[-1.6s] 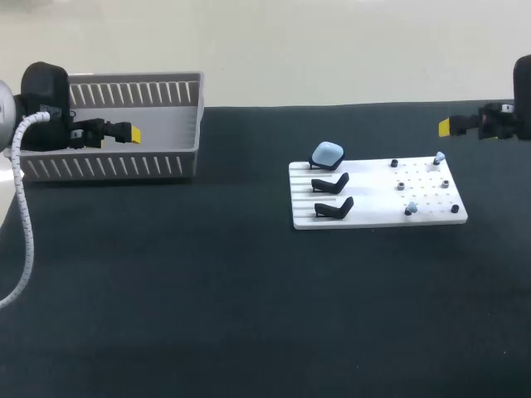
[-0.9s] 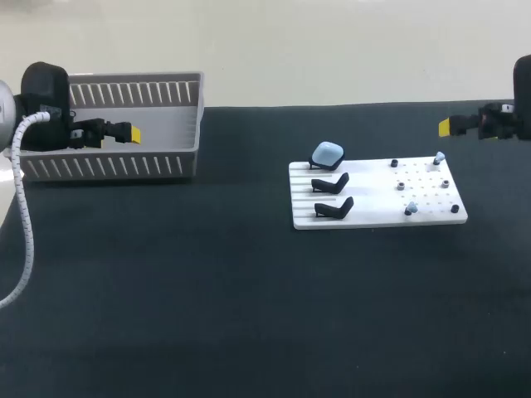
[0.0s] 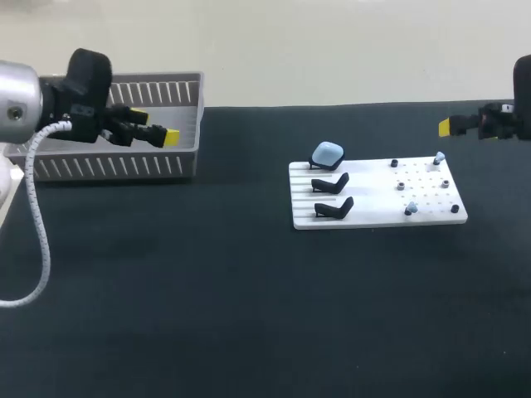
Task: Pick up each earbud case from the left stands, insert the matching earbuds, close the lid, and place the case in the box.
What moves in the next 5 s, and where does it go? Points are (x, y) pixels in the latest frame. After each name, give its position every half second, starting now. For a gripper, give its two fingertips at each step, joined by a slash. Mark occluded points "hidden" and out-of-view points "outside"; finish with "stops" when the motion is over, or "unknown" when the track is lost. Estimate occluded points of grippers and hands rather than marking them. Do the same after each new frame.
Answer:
robot's left gripper: (145, 121)/(175, 139) (174, 107)/(190, 136) (187, 105)/(198, 132) (198, 99)/(205, 131) (236, 100)/(236, 137) (258, 119)/(258, 152) (268, 131)/(269, 166) (282, 135)/(281, 167) (289, 138)/(288, 167) (295, 139)/(293, 165) (301, 142)/(300, 160)

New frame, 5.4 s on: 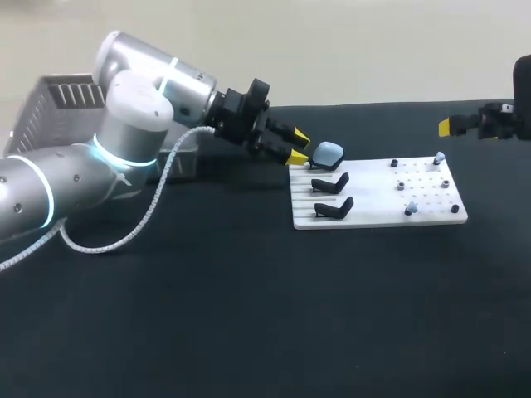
light blue earbud case: (328, 154) (328, 154) (328, 154) (328, 154) (328, 154) (328, 154) (328, 154) (328, 154) (329, 153) (330, 145) (331, 138)
robot's left gripper: (308, 146)/(306, 163) (313, 146)/(311, 162) (315, 148)/(314, 161) (317, 148)/(316, 163) (320, 150)/(319, 164) (319, 150)/(318, 167) (321, 152)/(320, 167) (324, 152)/(323, 166) (325, 153)/(325, 162) (326, 133)/(325, 143) (340, 126)/(338, 137)

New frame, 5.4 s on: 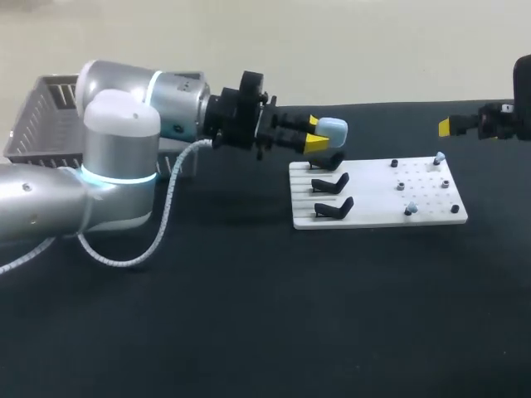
robot's right gripper: (442, 132)/(479, 135) (442, 132)/(479, 135) (442, 132)/(479, 135) (442, 132)/(479, 135) (436, 144)/(472, 143) (402, 166)/(438, 158) (370, 159)/(411, 150) (348, 156)/(391, 145) (338, 149)/(383, 139) (333, 147)/(378, 139) (335, 142)/(380, 136)

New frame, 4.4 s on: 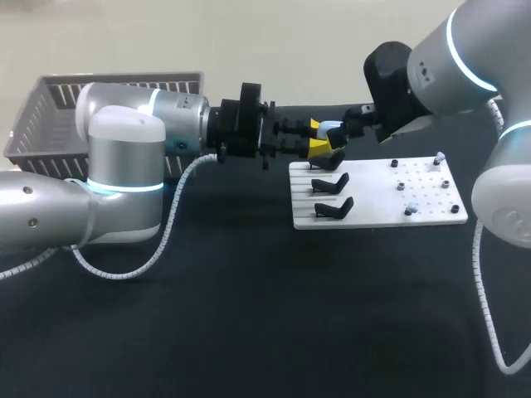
robot's right gripper: (333, 147)/(378, 138) (335, 143)/(379, 136) (336, 138)/(381, 131) (340, 117)/(386, 109) (343, 145)/(388, 137) (339, 148)/(384, 140) (338, 142)/(383, 135) (343, 121)/(388, 113) (407, 124)/(458, 107) (435, 144)/(483, 124) (424, 155)/(471, 139)

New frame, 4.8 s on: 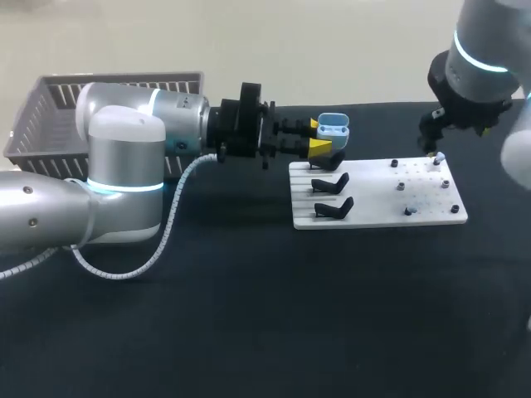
light blue earbud: (440, 158) (440, 158) (440, 158) (440, 158) (440, 158) (440, 158) (440, 158) (442, 157) (436, 162) (427, 169) (417, 155)
robot's right gripper: (432, 153)/(479, 133) (422, 160)/(467, 143) (431, 160)/(451, 153) (430, 162)/(450, 155) (432, 160)/(448, 154) (434, 162)/(448, 157) (437, 161)/(445, 158) (438, 154)/(446, 151) (430, 164)/(440, 162) (422, 171)/(432, 169) (419, 150)/(430, 149)

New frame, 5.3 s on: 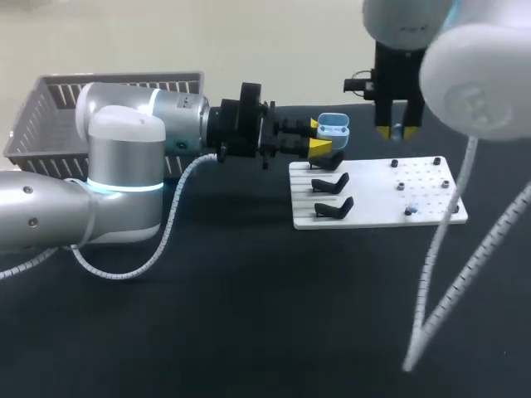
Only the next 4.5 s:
light blue earbud: (397, 133) (387, 127) (382, 119) (355, 116) (340, 114) (340, 115) (337, 117) (330, 120) stops
robot's right gripper: (393, 135)/(405, 135) (382, 129)/(394, 129) (378, 120)/(390, 122) (350, 118)/(361, 120) (339, 114)/(349, 117) (338, 113)/(347, 117) (338, 115)/(346, 121) (331, 118)/(339, 123) stops

